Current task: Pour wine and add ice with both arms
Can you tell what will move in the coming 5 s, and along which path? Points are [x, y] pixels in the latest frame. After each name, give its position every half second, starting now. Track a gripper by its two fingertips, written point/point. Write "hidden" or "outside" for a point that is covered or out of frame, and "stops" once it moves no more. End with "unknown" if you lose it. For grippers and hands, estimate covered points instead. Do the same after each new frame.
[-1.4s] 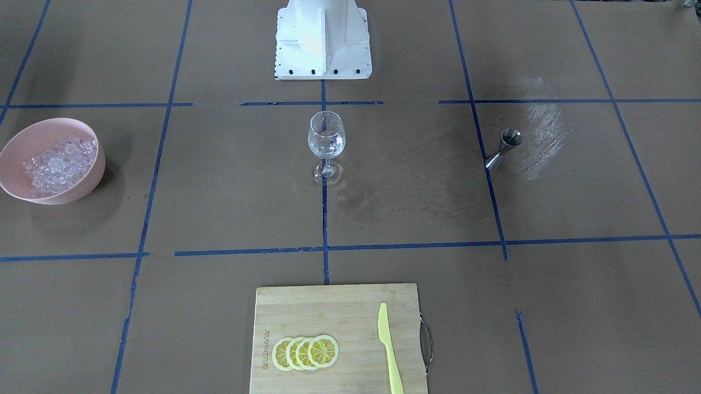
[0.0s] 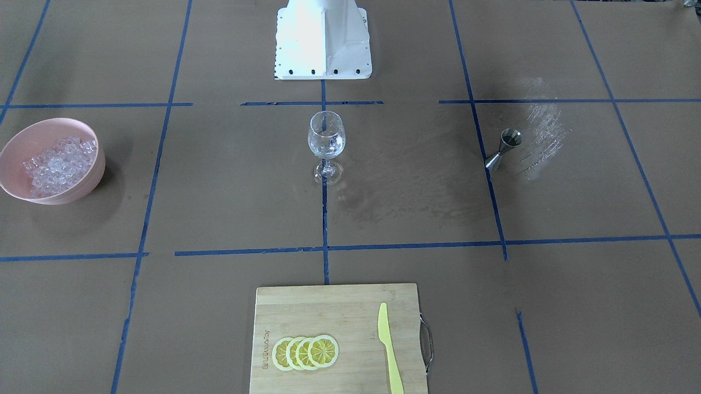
robot's left gripper: outside outside outside/[698, 126] [665, 160]/[615, 140] [593, 159]/[548, 145] [555, 150]/[513, 140] [539, 147]/[499, 140] [528, 148]/[489, 143] [516, 159]/[480, 154] [512, 163]/[487, 160] [516, 163]/[491, 159]

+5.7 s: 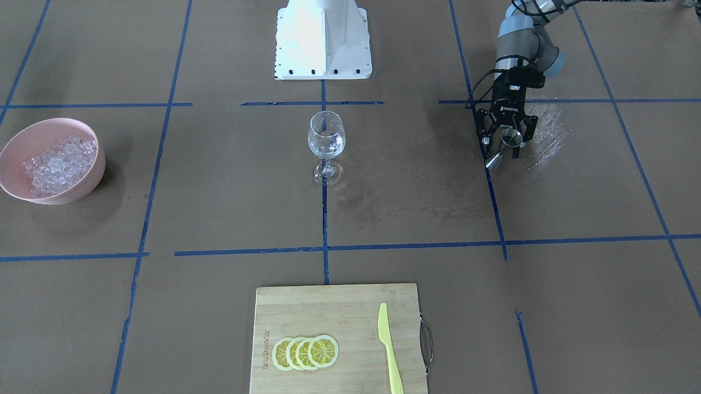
steel jigger: [504, 148] [504, 148] [505, 148] [505, 147] [507, 146] [508, 145] [501, 137] [488, 123] [467, 123] [444, 126] [448, 138]
robot's left gripper: [515, 158]/[489, 155] [512, 158]/[491, 155] [508, 158]/[494, 156] [507, 157]/[493, 155] [505, 157]/[495, 156] [507, 155]/[499, 155] [507, 148]/[498, 146] [492, 134]/[483, 131] [457, 134]/[448, 131] [440, 137]/[431, 134] [451, 148]/[442, 145]

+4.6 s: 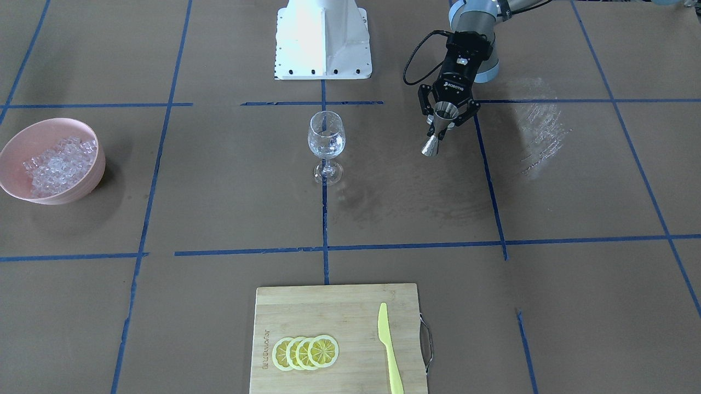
steel jigger: [440, 126] [450, 140] [442, 151] [422, 156] [400, 148] [381, 138] [363, 128] [360, 129] [360, 129] [363, 128] [365, 125]
robot's left gripper: [441, 138]/[432, 135] [452, 150]/[442, 147] [450, 168]/[440, 166] [427, 170]/[416, 168] [410, 162]/[400, 160] [381, 146]/[371, 144] [370, 139]/[362, 138] [366, 139]/[359, 140] [367, 136]/[361, 138] [371, 133]/[367, 137] [374, 129]/[371, 134]

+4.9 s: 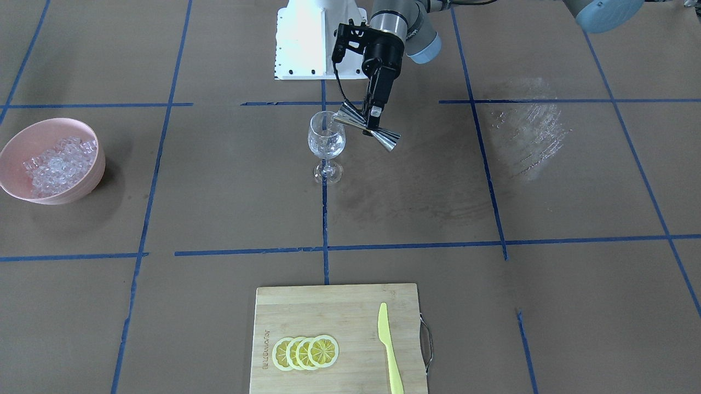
steel jigger: [366, 127] [364, 121] [363, 116] [365, 114] [375, 105] [385, 96] [410, 98] [438, 102] [464, 102] [490, 103] [511, 109]
robot's left gripper: [373, 130]/[370, 135] [371, 125]/[370, 130] [369, 121]/[368, 126] [371, 118]/[369, 124] [372, 103]/[368, 108] [389, 99]/[383, 104] [409, 106]/[403, 110] [445, 107]/[438, 110] [474, 101]/[465, 102] [498, 108]/[488, 106] [512, 120]/[503, 118]

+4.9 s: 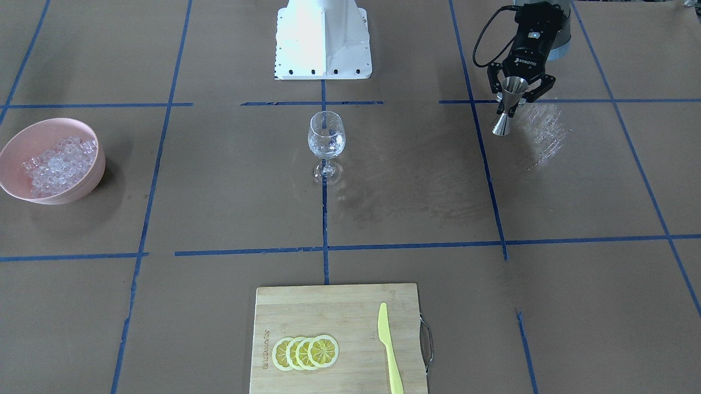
steel jigger: [509, 103] [515, 124] [522, 145] [527, 163] [528, 165] [529, 166] [524, 165] [518, 163] [513, 161] stops
robot's left gripper: [510, 115]/[500, 112] [521, 133]/[511, 131] [523, 159]/[514, 156] [526, 175]/[518, 173] [535, 178]/[526, 177] [529, 177]/[521, 175] [516, 171]/[508, 170] [512, 169]/[504, 168] stops

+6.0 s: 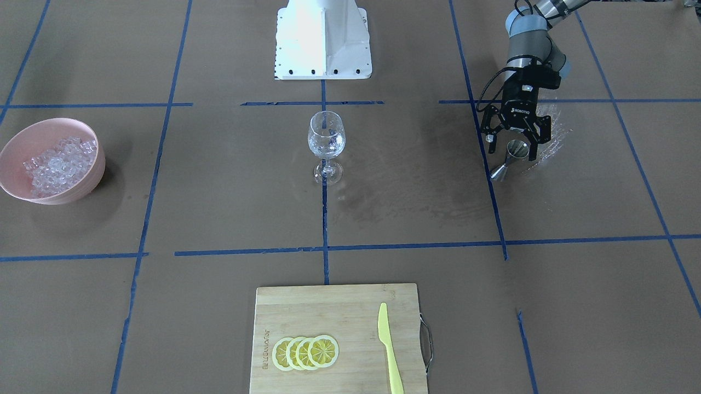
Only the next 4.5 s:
robot's left gripper: [531, 160]/[493, 153] [547, 155]/[506, 147] [601, 191]/[552, 181] [674, 229]/[618, 219] outside outside outside/[700, 129] outside/[696, 111] outside/[699, 113] outside/[699, 114]
robot's right gripper: outside outside outside outside outside outside [8, 137]/outside [55, 142]/[8, 147] [65, 148]/[25, 151] [65, 160]/[34, 162]

